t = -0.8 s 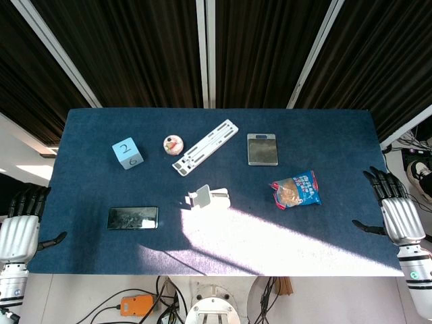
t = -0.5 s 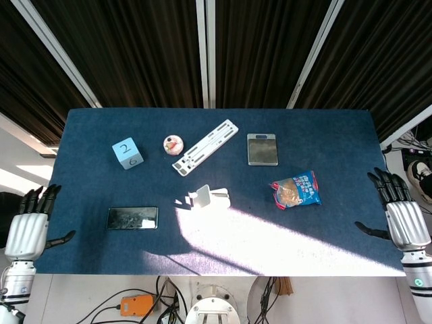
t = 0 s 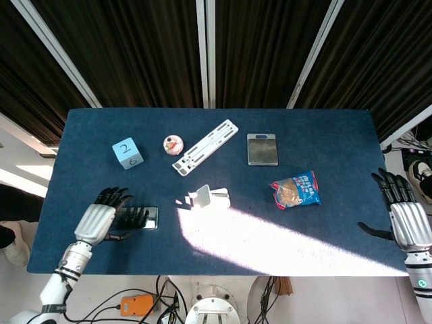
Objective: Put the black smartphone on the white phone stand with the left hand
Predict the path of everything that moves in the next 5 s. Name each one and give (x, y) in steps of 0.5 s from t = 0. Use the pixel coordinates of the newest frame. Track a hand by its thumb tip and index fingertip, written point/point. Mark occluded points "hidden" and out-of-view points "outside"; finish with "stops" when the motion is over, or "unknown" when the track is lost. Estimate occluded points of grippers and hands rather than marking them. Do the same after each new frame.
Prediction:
black smartphone: (133, 218) (133, 218) (133, 218) (133, 218) (137, 212) (144, 205) (161, 195) (186, 192) (199, 190) (202, 189) (203, 190)
left robot hand: (130, 235)/(133, 196) (138, 234)/(144, 198) (140, 233)/(145, 201) (141, 231)/(145, 202) (147, 225)/(148, 198) (156, 216)/(154, 190) (173, 205)/(170, 179) (199, 202)/(196, 175) (211, 199)/(207, 172) (214, 198)/(209, 171) (215, 198)/(209, 171)
right robot hand: (358, 223)/(371, 173) (359, 221)/(373, 173) (360, 222)/(374, 173) (360, 223)/(375, 173) (361, 223)/(375, 173) (362, 223)/(376, 174) (364, 224)/(379, 174) (368, 225)/(383, 176) (369, 226)/(385, 177) stops

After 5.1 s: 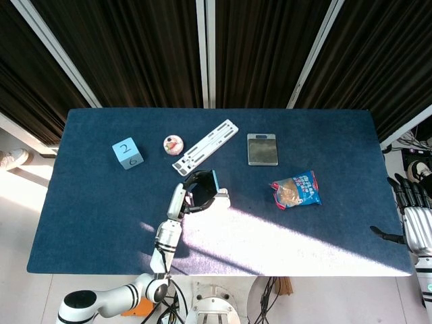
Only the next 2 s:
left robot hand: (215, 198)/(209, 171) (215, 200)/(209, 172) (217, 206)/(209, 170) (204, 207)/(194, 164) (181, 202)/(171, 157)

